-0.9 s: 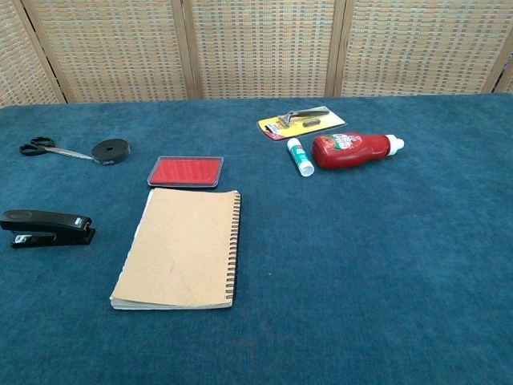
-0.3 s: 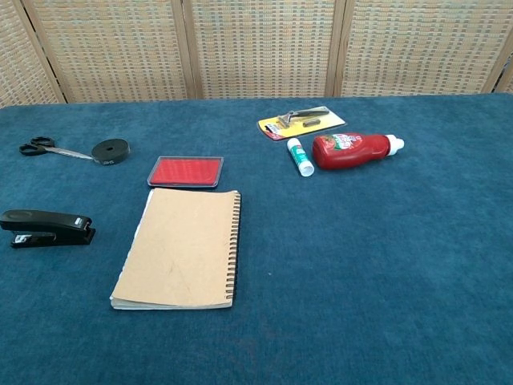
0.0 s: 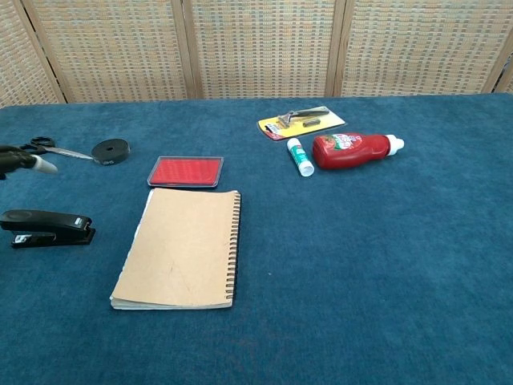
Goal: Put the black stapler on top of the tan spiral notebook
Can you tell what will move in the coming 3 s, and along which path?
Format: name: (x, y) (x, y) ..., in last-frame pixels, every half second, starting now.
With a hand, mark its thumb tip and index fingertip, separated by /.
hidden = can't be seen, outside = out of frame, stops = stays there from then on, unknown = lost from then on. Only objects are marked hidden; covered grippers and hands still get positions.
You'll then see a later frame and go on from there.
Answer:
black stapler: (48, 228) (48, 228) (49, 229) (64, 205) (125, 176) (168, 231) (190, 232)
five-fingered robot hand: (0, 210)/(57, 171) (52, 248)/(83, 209) (61, 241)/(73, 216) (72, 219)/(82, 195) (127, 196)/(144, 176) (163, 243)/(181, 233) (156, 239)/(249, 188)

